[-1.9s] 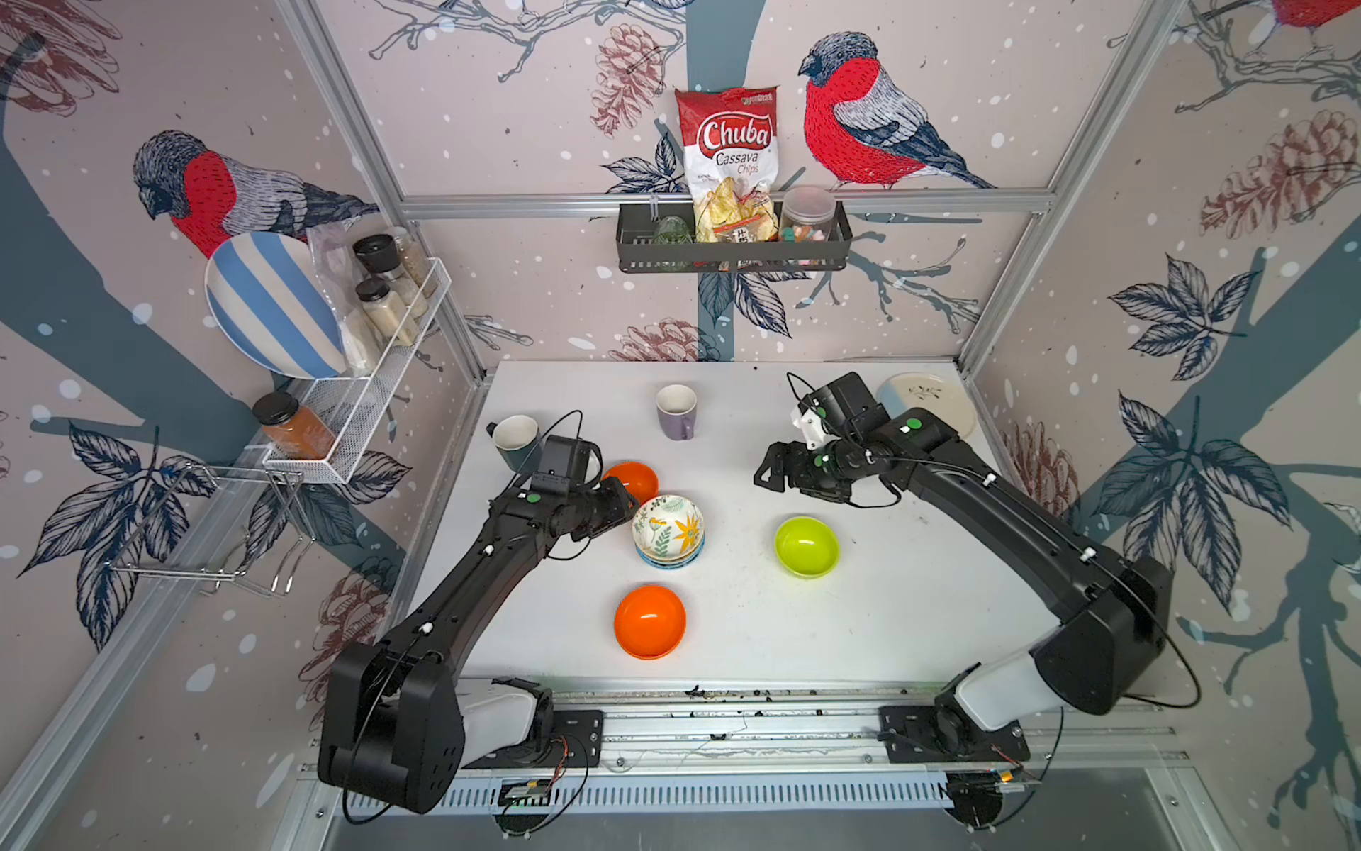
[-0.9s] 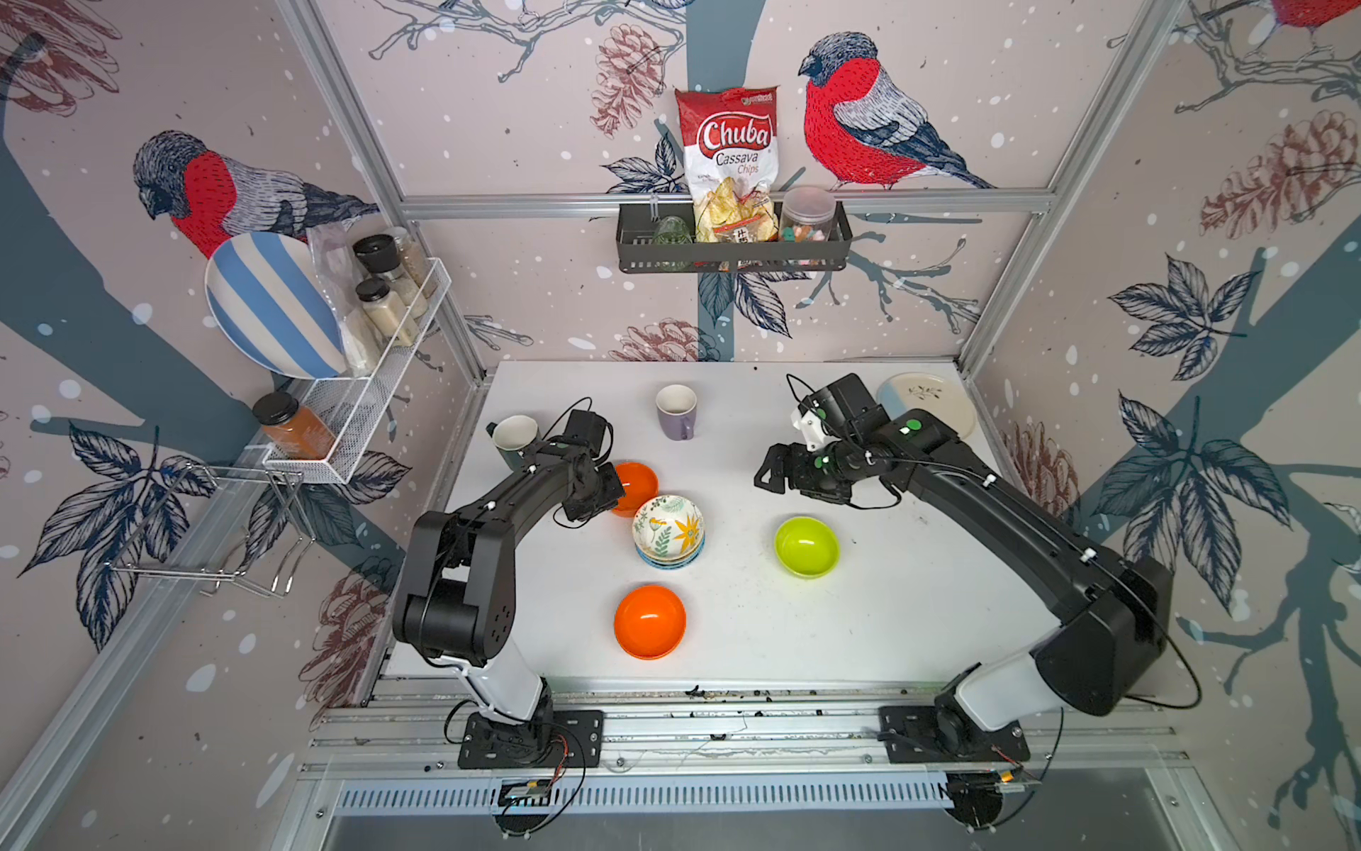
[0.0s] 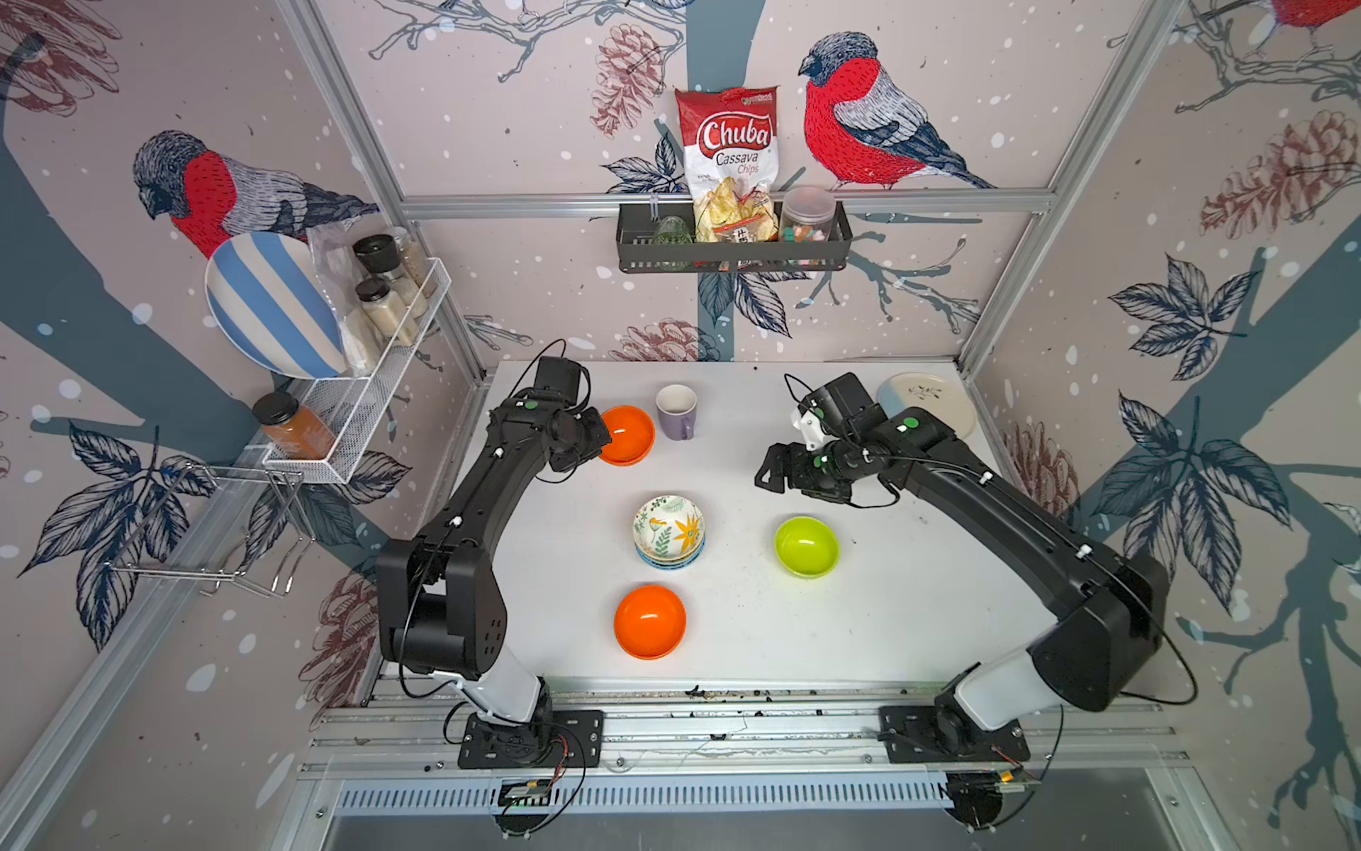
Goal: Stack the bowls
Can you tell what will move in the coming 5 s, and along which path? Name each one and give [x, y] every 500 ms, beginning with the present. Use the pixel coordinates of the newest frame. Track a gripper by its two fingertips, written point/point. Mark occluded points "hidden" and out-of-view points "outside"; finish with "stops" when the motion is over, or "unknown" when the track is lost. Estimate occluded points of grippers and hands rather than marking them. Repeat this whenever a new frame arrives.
small orange bowl: [623, 436] [690, 486] [718, 503] [723, 508] [724, 510] [735, 503] [764, 495] [787, 514] [806, 530] stops
robot's left gripper: [597, 447]/[598, 446] [664, 490]/[666, 490] [688, 500]/[690, 500] [691, 502]/[693, 502] [691, 505]/[693, 505] [680, 502]/[705, 502] [611, 502]/[639, 495] [586, 537]/[614, 528] [587, 543]/[614, 534] stops
robot's right gripper: [757, 482]/[801, 490] [750, 475]/[787, 480] [750, 492]/[774, 493] [751, 499]/[761, 499] [753, 504]/[756, 504] [761, 502]/[763, 502] [797, 495]/[799, 495] [835, 522]/[838, 523] [834, 534]/[836, 534] stops

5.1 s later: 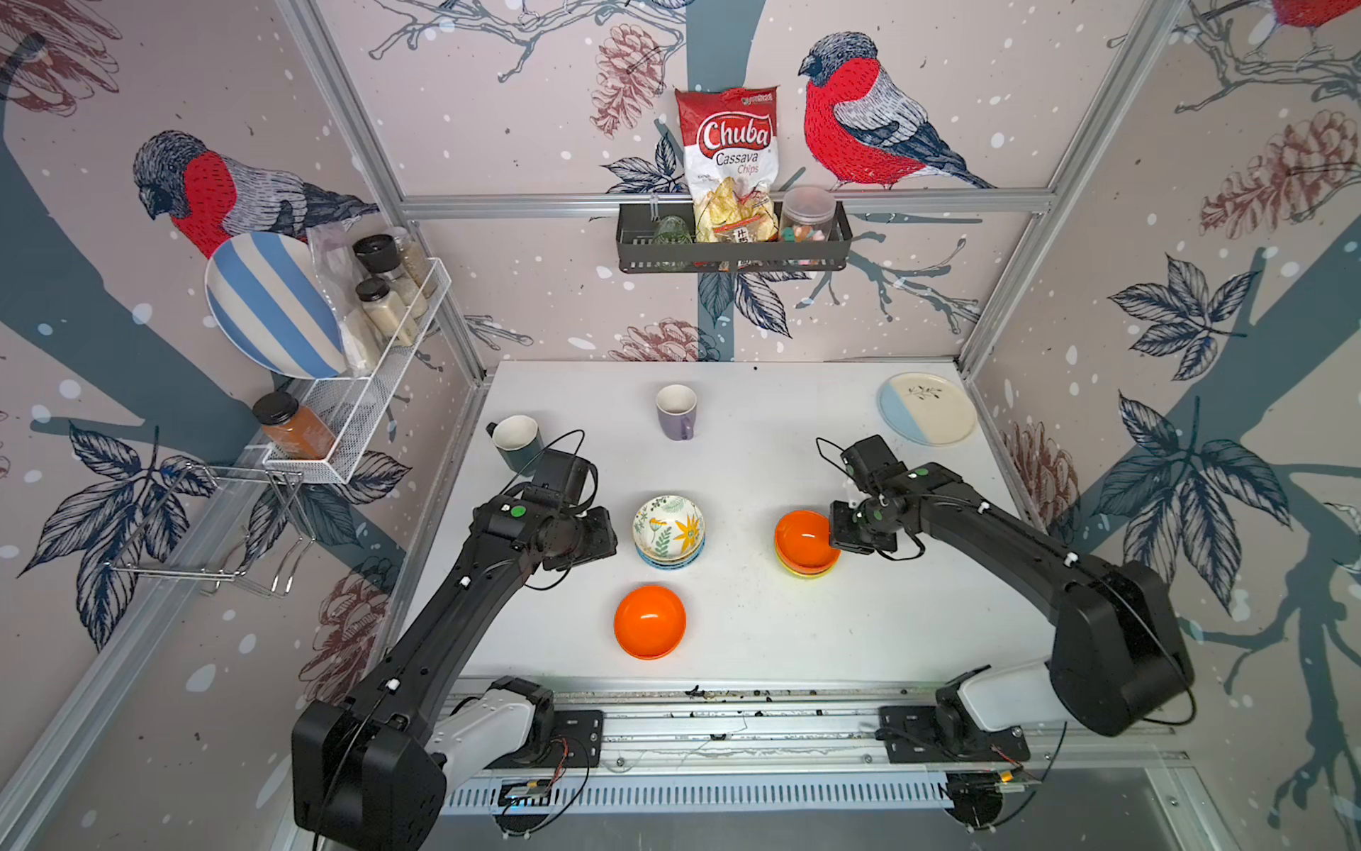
robot's left gripper: [588, 548]/[615, 540] [588, 549]/[615, 541] [588, 549]/[615, 541] [589, 549]/[615, 540] [589, 549]/[616, 541] [589, 550]/[616, 541] [589, 550]/[616, 541] [589, 549]/[616, 541] [589, 549]/[616, 541] [583, 571]/[610, 559] [592, 616]/[614, 605]
robot's right gripper: [836, 543]/[838, 544] [836, 544]/[838, 545] [834, 545]/[836, 545] [833, 545]/[835, 545] [834, 545]/[836, 545] [833, 545]/[835, 545] [833, 545]/[835, 545] [829, 545]/[837, 547] [818, 540]/[849, 544] [827, 498]/[876, 506] [830, 500]/[878, 509]

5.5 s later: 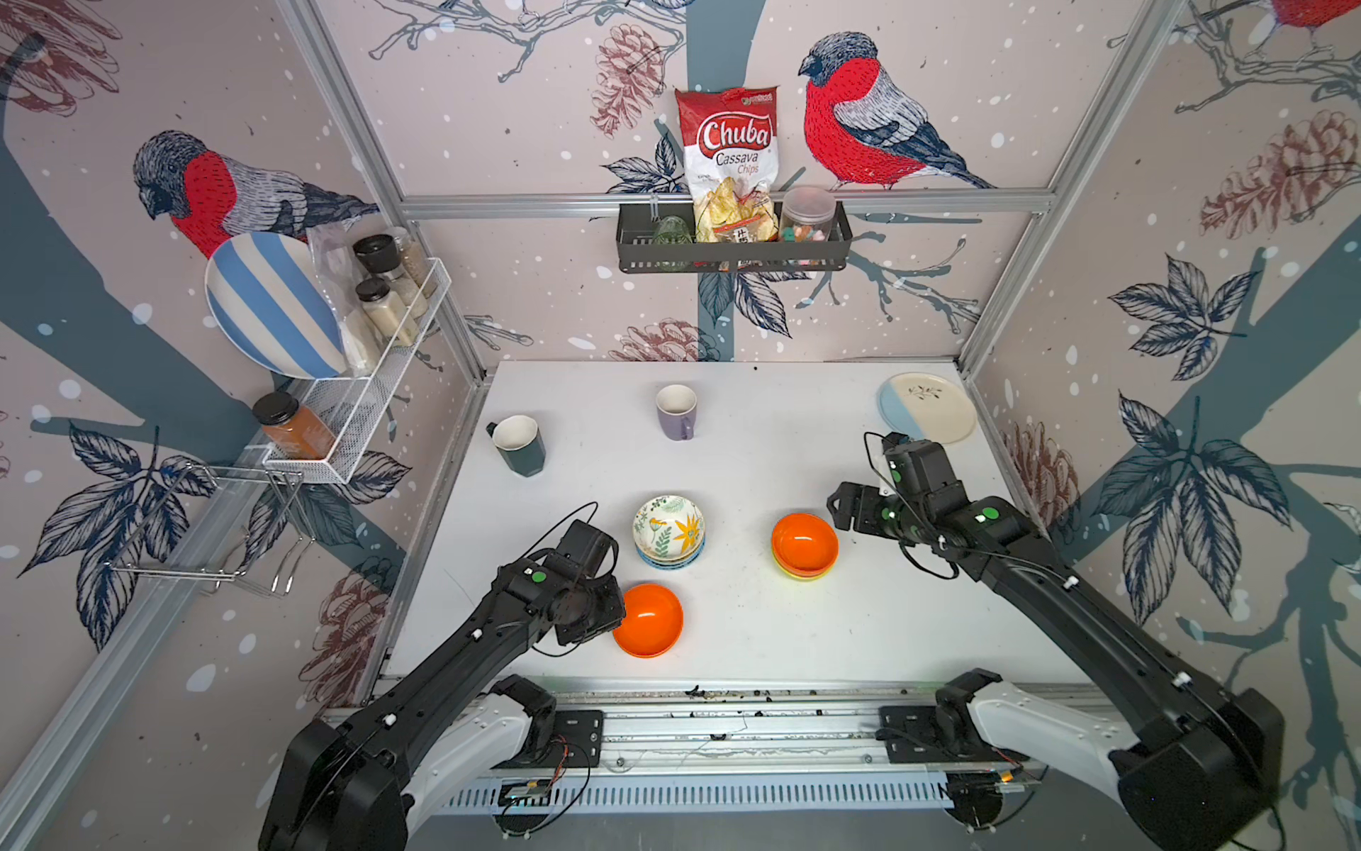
orange bowl: [646, 619] [642, 606] [638, 600] [691, 551] [712, 549] [715, 551] [717, 553] [719, 553] [738, 536] [775, 530] [811, 525]
robot's left gripper: [607, 622]/[618, 616] [612, 620]/[614, 619] [608, 611]/[609, 611] [659, 552]/[661, 552] [679, 545]/[680, 545] [682, 549]/[683, 549] [682, 550]/[684, 550] [682, 547]/[689, 547] [638, 528]/[681, 525] [570, 552]/[614, 542] [563, 558]/[608, 548]
robot's right gripper: [830, 504]/[877, 513] [829, 504]/[876, 513] [825, 498]/[871, 506] [772, 502]/[804, 503] [747, 531]/[768, 528] [744, 542]/[757, 539] [745, 545]/[753, 543] [749, 542]/[751, 542] [769, 529]/[771, 529] [830, 507]/[832, 508] [850, 526]/[852, 526]

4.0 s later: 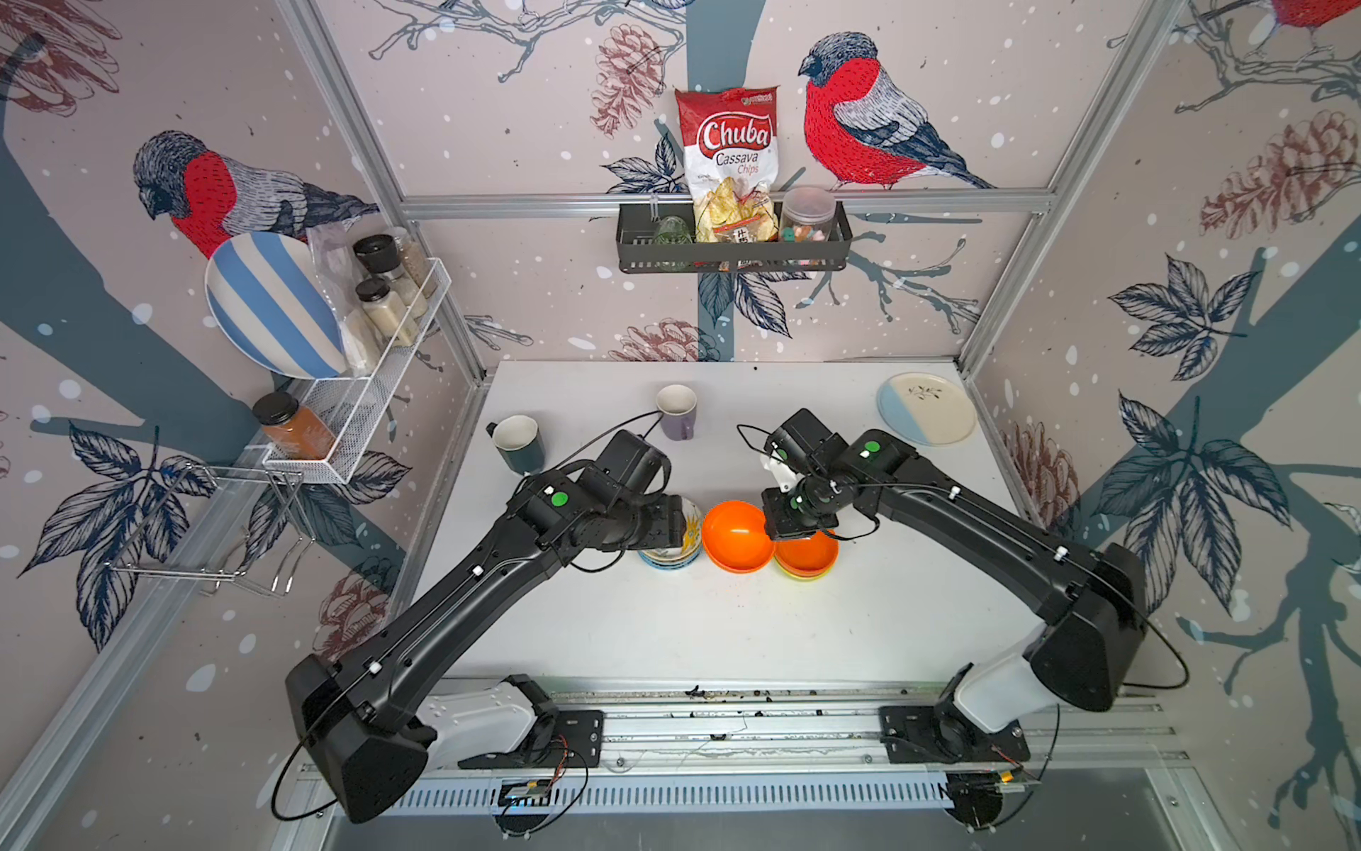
orange bowl: [738, 536] [775, 530] [811, 525] [809, 527] stops
robot's left gripper: [638, 528]/[681, 525] [570, 552]/[614, 542] [563, 558]/[608, 548] stops
robot's right gripper: [769, 529]/[771, 529] [830, 507]/[832, 508] [850, 526]/[852, 526] [836, 531]/[837, 532] stops

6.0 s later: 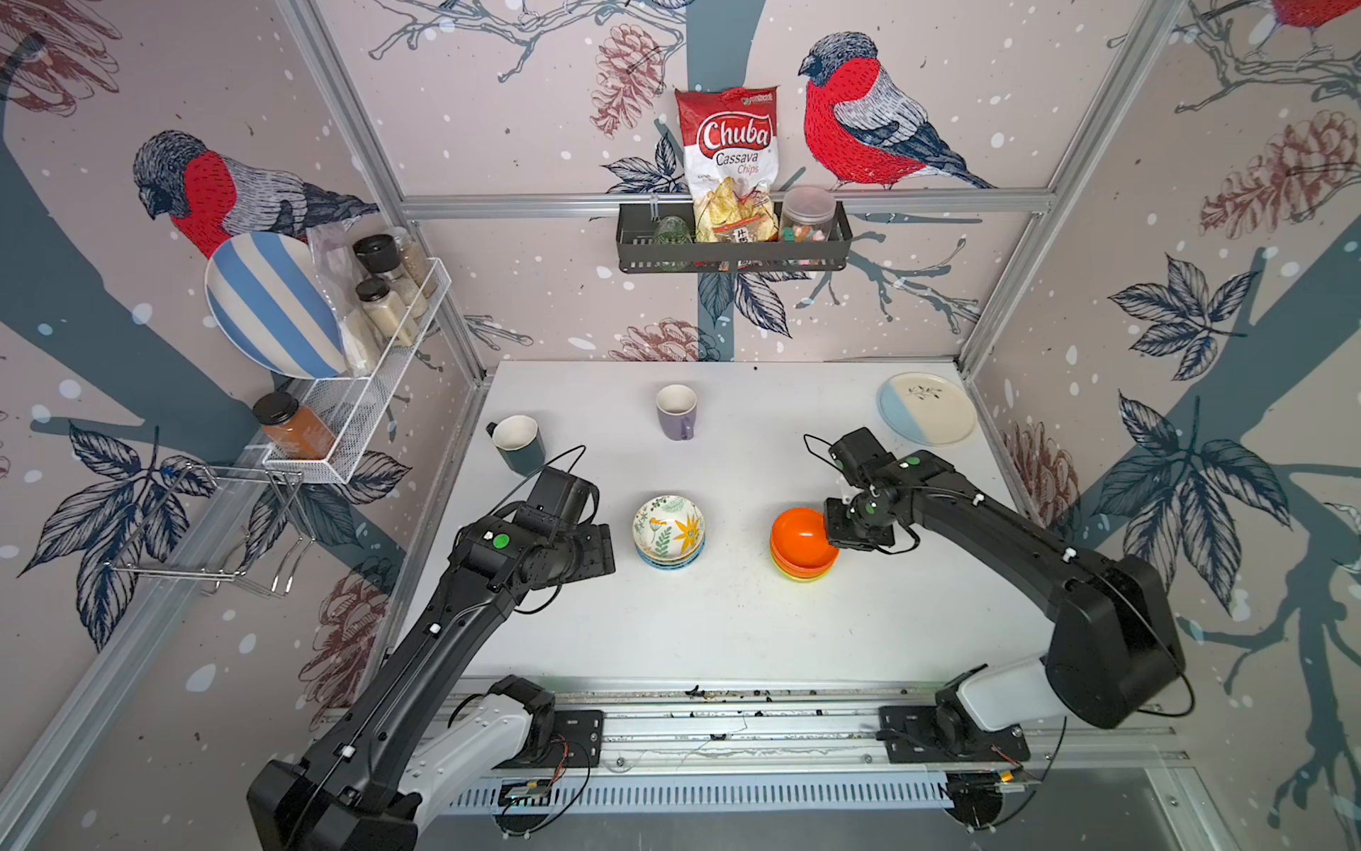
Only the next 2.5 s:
robot's left gripper: [563, 562]/[608, 552] [551, 549]/[606, 537] [511, 508]/[568, 493] [506, 497]/[555, 487] [520, 486]/[570, 479] [525, 483]/[575, 478]
robot's right gripper: [830, 541]/[840, 543] [826, 486]/[877, 496] [936, 470]/[995, 498] [940, 491]/[993, 518] [912, 472]/[965, 491] [909, 473]/[963, 490]

